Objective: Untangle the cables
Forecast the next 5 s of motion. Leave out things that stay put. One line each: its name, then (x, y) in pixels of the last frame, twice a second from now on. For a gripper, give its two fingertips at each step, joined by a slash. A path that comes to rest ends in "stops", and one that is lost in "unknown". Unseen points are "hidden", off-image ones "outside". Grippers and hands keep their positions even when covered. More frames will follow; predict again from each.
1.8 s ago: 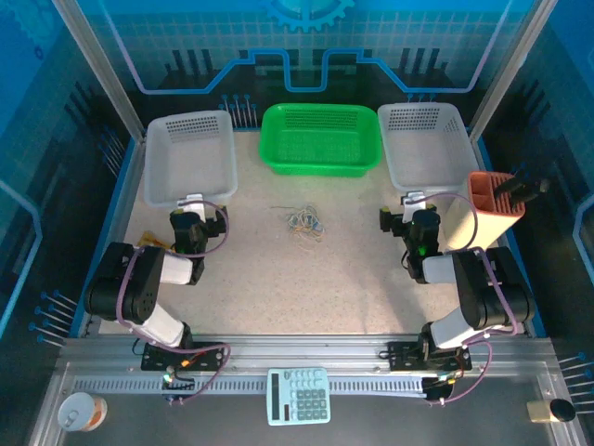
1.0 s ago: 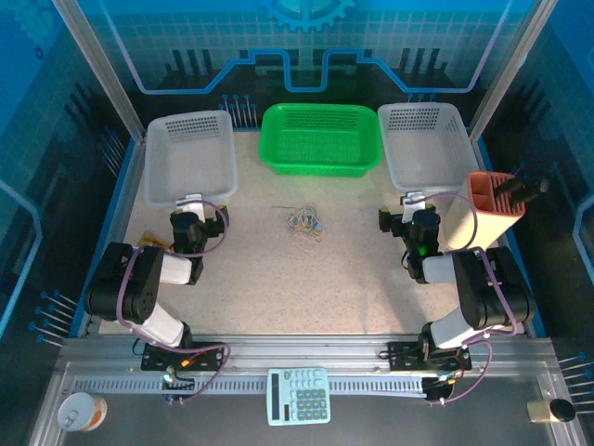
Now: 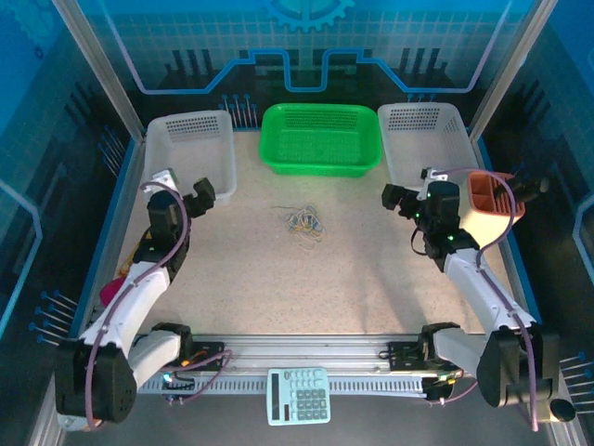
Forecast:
yellow cable: (303, 222) (303, 222) (303, 222) (304, 224) (307, 230) (312, 240) stops
white cable: (305, 226) (305, 226) (305, 226) (305, 227) (305, 233) (311, 243) stops
blue cable: (307, 223) (307, 223) (307, 223) (307, 224) (310, 228) (315, 239) stops
robot's left gripper: (169, 194)/(201, 182) (202, 206)/(234, 198) (231, 219)/(261, 213) (241, 222)/(271, 217) (247, 220)/(277, 213) (259, 221)/(288, 213) (264, 227)/(288, 218) (274, 219)/(293, 213) (276, 221)/(291, 219) (280, 221)/(291, 220) (288, 216)/(288, 216)
robot's right gripper: (390, 188)/(421, 195) (337, 210)/(363, 205) (315, 221)/(337, 218) (306, 221)/(322, 219) (316, 234)/(316, 234) (318, 239)/(331, 237) (325, 221)/(341, 216) (328, 226)/(346, 220) (330, 226)/(350, 221) stops

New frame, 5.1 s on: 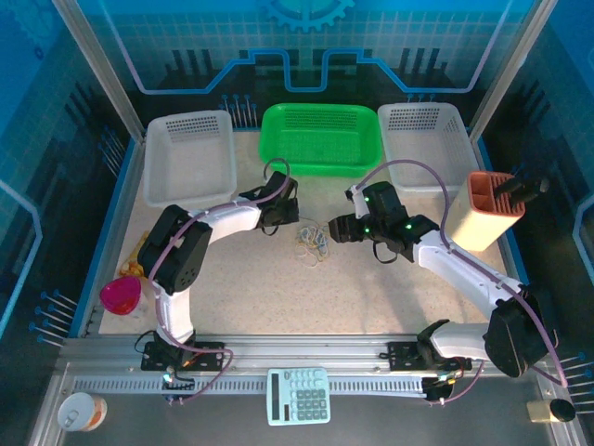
robot's left gripper: (289, 214)/(289, 214) (292, 190)/(293, 190) (283, 217)/(298, 215) (283, 216)/(298, 213) (285, 219)/(300, 216) (291, 218)/(300, 216) (295, 218)/(296, 218) (294, 214)/(295, 214) (290, 201)/(300, 200) (281, 218)/(294, 214) (285, 217)/(297, 213)
robot's right gripper: (333, 226)/(353, 221) (332, 225)/(353, 219) (331, 224)/(352, 219) (327, 237)/(345, 234) (323, 241)/(340, 238) (322, 242)/(339, 239) (322, 242)/(339, 239) (323, 241)/(340, 238) (319, 223)/(337, 219) (317, 232)/(333, 230) (316, 233)/(331, 230)

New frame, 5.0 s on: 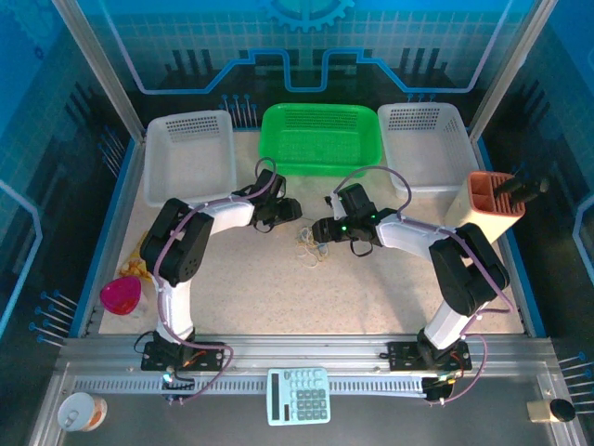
yellow cable: (312, 239) (312, 239) (312, 239) (311, 237) (314, 228) (318, 220) (321, 216) (324, 212) (326, 200) (324, 191) (325, 191)
white cable: (311, 243) (311, 243) (311, 243) (311, 243) (313, 241) (315, 239) (317, 237) (319, 235) (323, 228) (319, 226) (324, 231)
blue cable: (316, 242) (316, 242) (316, 242) (316, 241) (317, 240) (319, 239) (321, 239) (323, 239) (325, 234) (320, 232) (324, 235)
robot's left gripper: (285, 217)/(297, 213) (290, 214)/(299, 211) (294, 213)/(296, 212) (296, 210)/(296, 210) (309, 172)/(310, 171) (321, 162)/(322, 162) (328, 152)/(329, 152) (328, 152)/(328, 152) (286, 154)/(304, 154) (301, 167)/(316, 171) (318, 160)/(330, 166)
robot's right gripper: (316, 233)/(331, 230) (316, 233)/(331, 231) (316, 233)/(331, 230) (316, 233)/(332, 230) (337, 200)/(353, 198) (334, 187)/(350, 182) (325, 173)/(340, 166) (330, 164)/(332, 163) (331, 153)/(331, 153) (330, 145)/(330, 145) (328, 145)/(328, 145)

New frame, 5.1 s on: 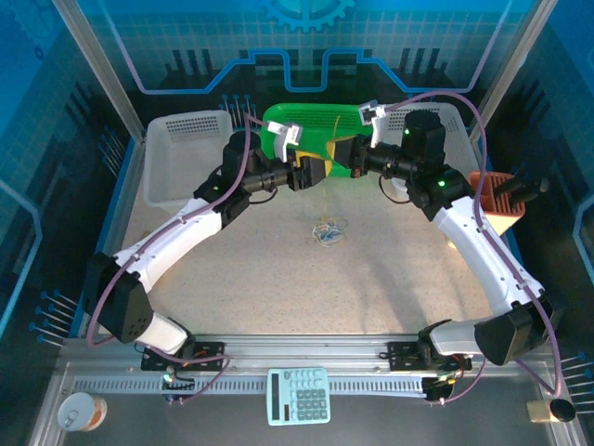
yellow cable: (327, 191) (324, 187) (325, 197) (323, 191) (323, 188) (321, 176) (315, 156) (301, 145) (286, 134) (261, 129) (221, 133)
white cable: (328, 231) (321, 221) (329, 236) (323, 228) (322, 225) (319, 224) (321, 227) stops
blue cable: (328, 235) (320, 223) (329, 240) (324, 231) (322, 227) (318, 223) (319, 229) stops
robot's left gripper: (320, 159)/(331, 164) (326, 157)/(333, 161) (331, 158)/(331, 158) (331, 153)/(331, 153) (331, 150)/(332, 150) (330, 144)/(330, 145) (317, 99)/(318, 99) (302, 72)/(302, 72) (276, 31)/(277, 31) (232, 48)/(232, 48) (179, 56)/(179, 56)
robot's right gripper: (328, 145)/(328, 145) (328, 146)/(328, 146) (340, 160)/(353, 156) (338, 218)/(358, 217) (323, 223)/(341, 222) (325, 227)/(326, 227) (328, 235)/(328, 235) (329, 235)/(329, 235) (329, 236)/(330, 237) (324, 228)/(340, 228) (329, 227)/(351, 225)

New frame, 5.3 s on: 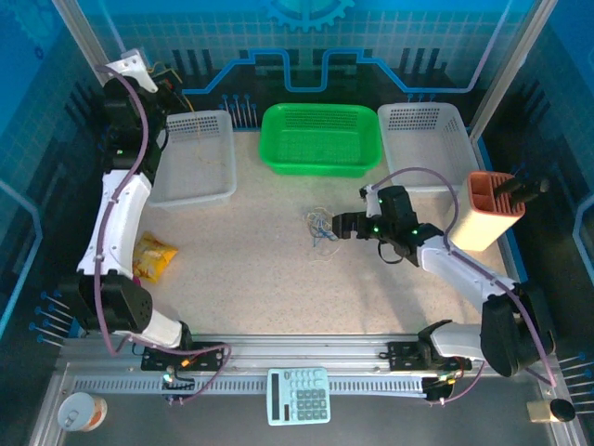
yellow cable: (197, 136) (185, 160) (197, 170) (205, 177) stops
robot's left gripper: (170, 73)/(171, 73) (180, 98)/(181, 98) (189, 133)/(200, 128) (181, 125)/(202, 115) (212, 131)/(240, 121) (252, 207)/(278, 199) (257, 206)/(283, 198) (260, 210)/(283, 198) (271, 231)/(284, 211) (288, 227)/(293, 209) (300, 219)/(302, 209)
robot's right gripper: (335, 222)/(362, 219) (347, 213)/(378, 212) (345, 216)/(375, 215) (342, 219)/(371, 218) (342, 234)/(363, 234) (330, 253)/(347, 253) (330, 252)/(336, 252) (326, 234)/(326, 234) (325, 216)/(325, 216) (325, 207)/(325, 207) (326, 207)/(326, 207)

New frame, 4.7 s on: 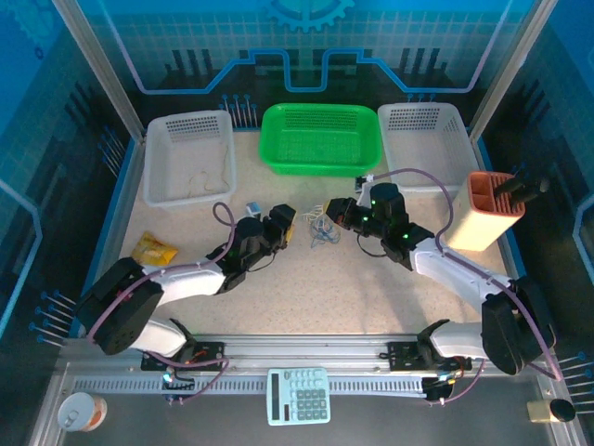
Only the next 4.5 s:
white cable: (320, 219) (320, 219) (319, 217) (318, 215) (322, 207) (328, 197) (331, 194) (335, 188) (336, 171) (329, 168)
robot's left gripper: (292, 224)/(296, 210) (302, 216)/(304, 207) (304, 212)/(305, 209) (295, 196)/(295, 196) (302, 174)/(302, 174) (329, 133)/(329, 133) (334, 127)/(334, 127) (333, 111)/(334, 111) (323, 74)/(323, 74) (297, 52)/(297, 52)
robot's right gripper: (326, 207)/(326, 207) (326, 207)/(326, 207) (326, 207)/(326, 207) (337, 213)/(337, 213) (332, 211)/(332, 211) (329, 217)/(339, 223) (328, 211)/(349, 211) (320, 191)/(341, 191) (325, 210)/(337, 211) (324, 219)/(339, 221)

